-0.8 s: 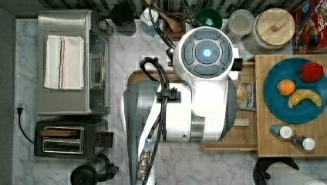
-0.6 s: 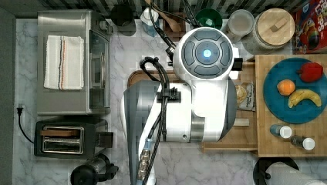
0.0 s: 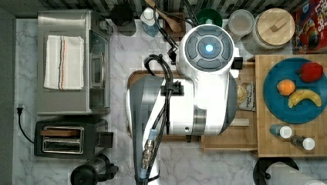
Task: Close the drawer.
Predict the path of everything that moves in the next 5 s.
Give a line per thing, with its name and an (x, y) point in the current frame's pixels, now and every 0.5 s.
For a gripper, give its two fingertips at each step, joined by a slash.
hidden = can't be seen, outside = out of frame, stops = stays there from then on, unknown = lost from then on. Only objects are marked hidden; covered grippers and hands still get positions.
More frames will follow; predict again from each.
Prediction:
wooden drawer with black handle: (228, 106) (228, 106) (228, 106) (228, 106) (228, 106) (228, 106) (228, 106) (237, 106) (247, 106) (262, 106) (276, 106)
bag of chips: (233, 96) (233, 96) (233, 96) (233, 96) (233, 96) (233, 96) (233, 96) (242, 96) (251, 96) hidden hidden
pale wooden block: (235, 122) (235, 122) (235, 122) (235, 122) (235, 122) (235, 122) (235, 122) (243, 122) (252, 122) hidden hidden
gripper: (201, 81)/(180, 59) (198, 71)/(176, 52) (176, 75)/(153, 63) (157, 84)/(146, 82) (157, 91)/(153, 90) (169, 94)/(165, 94) (184, 93)/(180, 93) (199, 93)/(195, 93) (206, 91)/(202, 92) (221, 93)/(217, 94) (243, 92)/(239, 93)

